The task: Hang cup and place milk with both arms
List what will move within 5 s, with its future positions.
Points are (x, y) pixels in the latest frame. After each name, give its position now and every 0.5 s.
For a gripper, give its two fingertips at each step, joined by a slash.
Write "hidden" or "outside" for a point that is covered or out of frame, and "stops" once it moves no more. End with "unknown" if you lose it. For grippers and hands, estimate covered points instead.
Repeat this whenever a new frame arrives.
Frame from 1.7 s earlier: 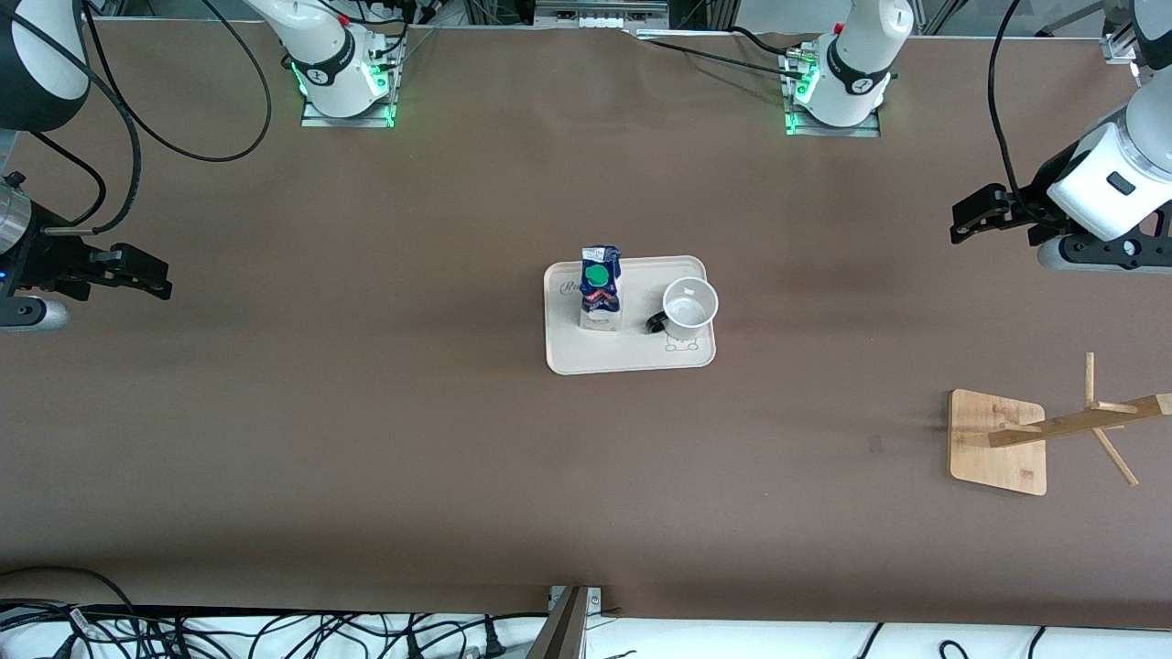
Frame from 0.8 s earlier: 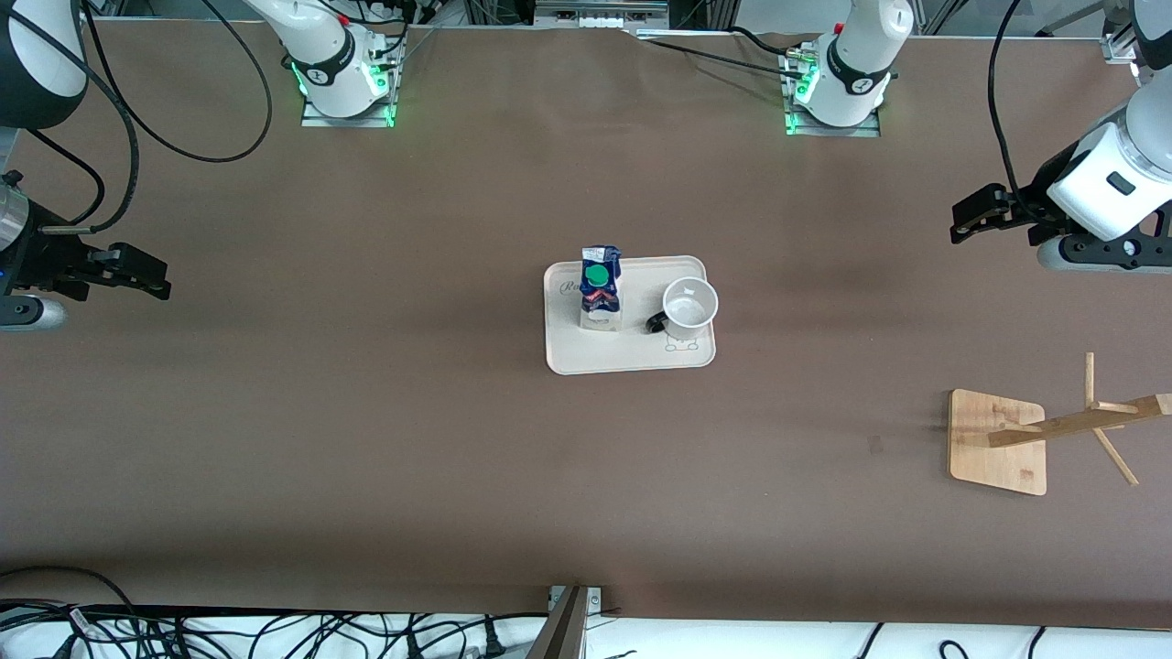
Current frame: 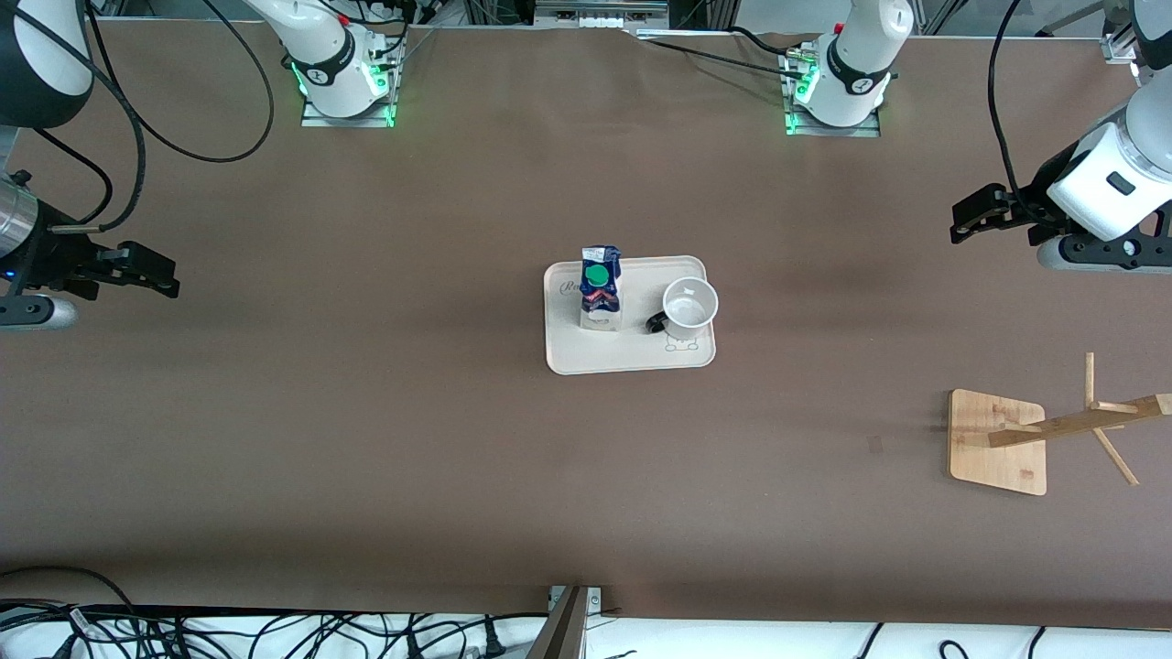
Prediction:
robot's right gripper: (99, 293)/(173, 291) (148, 307)/(218, 302) (226, 312)/(291, 306) (294, 304)/(356, 304) (372, 281)/(433, 289) (415, 281)/(473, 291) (480, 280)/(537, 290) (531, 277)/(586, 289) (556, 262)/(608, 273) (562, 258)/(614, 270) (567, 265)/(618, 277)

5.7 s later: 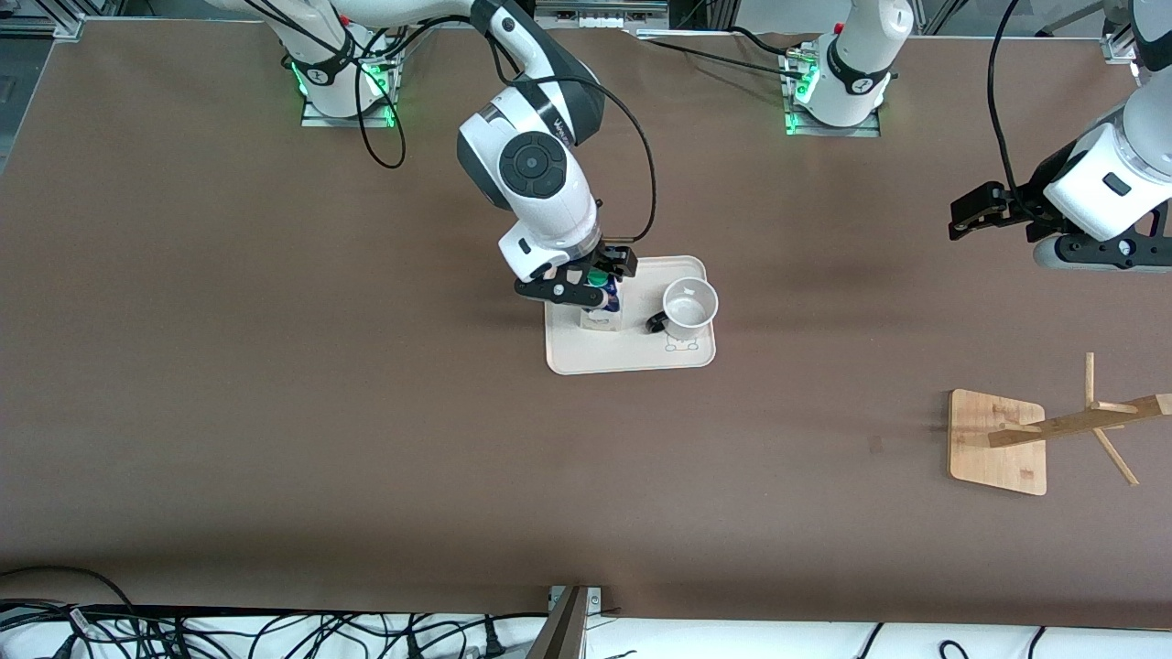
blue and white milk carton: (601, 287) (601, 287) (601, 287) (594, 284) (580, 272) (498, 292) (368, 311) (278, 324) (251, 331) (231, 336) (212, 341)
robot's left gripper: (954, 232)/(1025, 235) (954, 232)/(1025, 235) (954, 232)/(1025, 235) (954, 232)/(1025, 235) (939, 226)/(1010, 230) (839, 204)/(901, 230) (754, 214)/(799, 254) (689, 246)/(715, 288) (676, 255)/(689, 286) (678, 270)/(679, 273) (684, 268)/(686, 270)
robot's right gripper: (565, 269)/(617, 277) (567, 268)/(619, 274) (570, 265)/(619, 270) (591, 264)/(608, 265) (596, 245)/(601, 246) (516, 250)/(522, 250) (376, 272)/(382, 272) (278, 286)/(284, 285) (235, 276)/(241, 276) (225, 288)/(231, 287) (206, 308)/(212, 306)

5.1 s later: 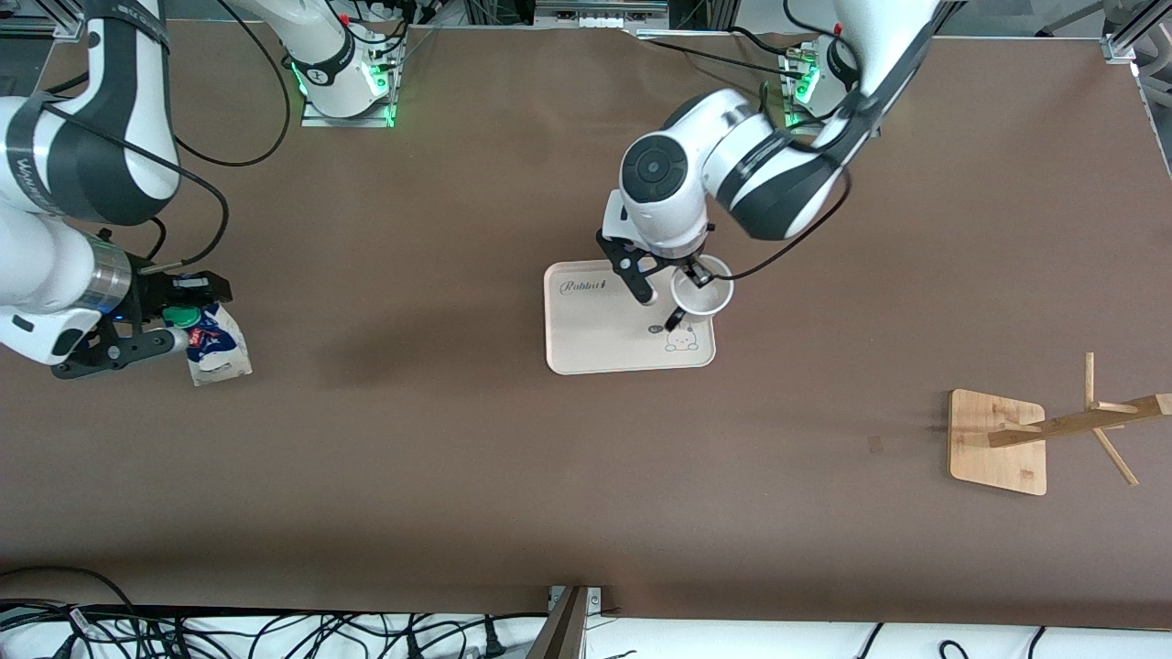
blue and white milk carton: (209, 342) (230, 334) (251, 326) (271, 323) (292, 323) (311, 322) stops
white smiley mug with black handle: (700, 291) (851, 322) (1003, 353) (1048, 364) (1068, 370) (1087, 376) (1080, 397) (1073, 418) stops
robot's left gripper: (688, 262)/(691, 265) (771, 262)/(775, 264) (986, 320)/(992, 321) (1024, 345)/(1029, 347) (1048, 352)/(1053, 354) (1070, 349)/(1075, 350) (1089, 349)/(1096, 350) (1067, 340)/(1114, 350) (1019, 307)/(1084, 314) (1010, 290)/(1084, 295) (1009, 245)/(1084, 249)
robot's right gripper: (201, 308)/(207, 306) (200, 306)/(205, 304) (245, 298)/(249, 298) (286, 307)/(290, 307) (298, 307)/(302, 307) (306, 307)/(311, 307) (281, 311)/(318, 306) (200, 271)/(256, 261) (183, 270)/(241, 260) (161, 268)/(224, 259) (125, 245)/(193, 238)

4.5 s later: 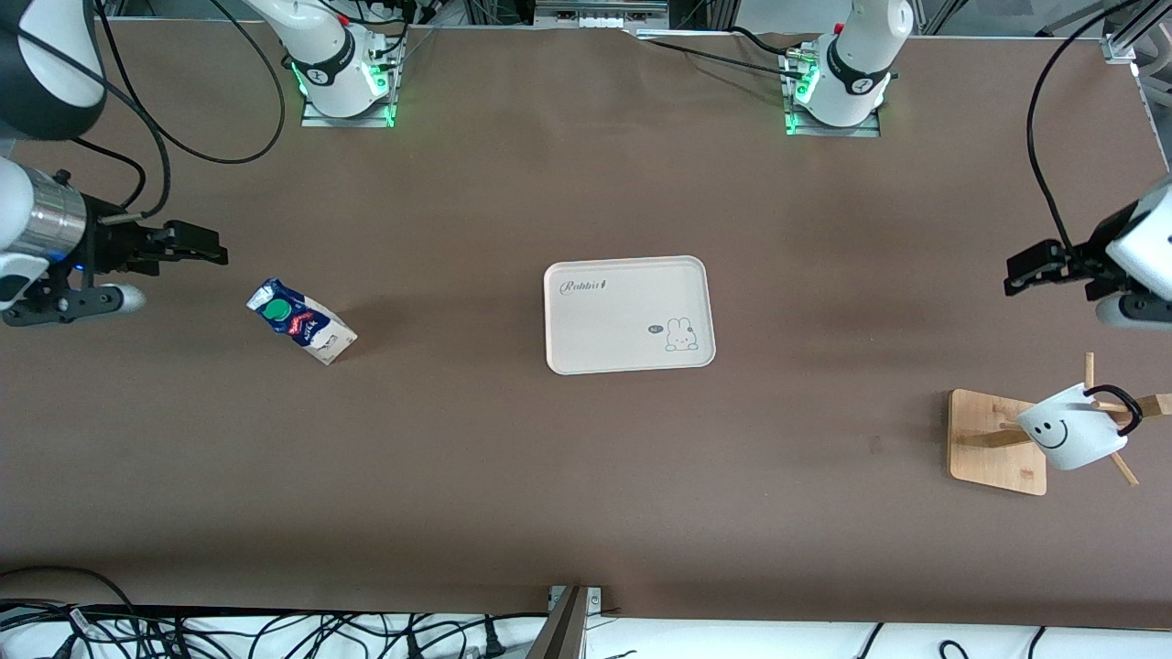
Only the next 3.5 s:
robot's left gripper: (1010, 289)/(1085, 294) (1008, 245)/(1084, 249) stops
robot's right gripper: (161, 268)/(224, 258) (124, 244)/(193, 237) (104, 227)/(175, 222) (105, 231)/(181, 226) (74, 201)/(152, 199) (77, 207)/(154, 205) (85, 240)/(159, 239) (88, 239)/(162, 238)

